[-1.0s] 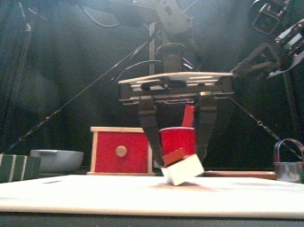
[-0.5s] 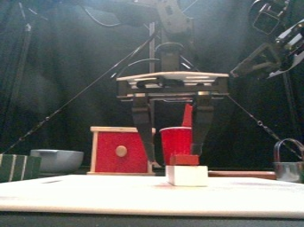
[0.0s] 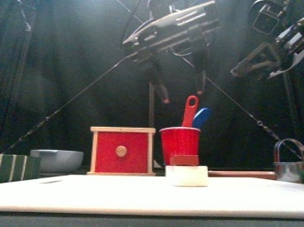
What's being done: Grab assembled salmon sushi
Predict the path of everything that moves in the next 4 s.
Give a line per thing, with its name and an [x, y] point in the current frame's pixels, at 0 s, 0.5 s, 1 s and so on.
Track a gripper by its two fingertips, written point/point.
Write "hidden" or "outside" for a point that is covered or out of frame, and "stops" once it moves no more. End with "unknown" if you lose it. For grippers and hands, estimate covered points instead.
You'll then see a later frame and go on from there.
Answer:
left gripper: [167, 102]/[200, 93] [168, 74]/[189, 59] [149, 81]/[154, 63] [140, 87]/[140, 71] [145, 97]/[151, 83] [157, 110]/[177, 96] [159, 135]/[190, 126] [159, 154]/[197, 146] [162, 169]/[204, 163]
right gripper: [231, 72]/[235, 76] [228, 63]/[231, 67] [223, 68]/[226, 71] [222, 75]/[225, 78] [222, 78]/[225, 81] [222, 78]/[225, 82] [222, 79]/[225, 82] [223, 79]/[226, 83] [224, 81]/[227, 84]

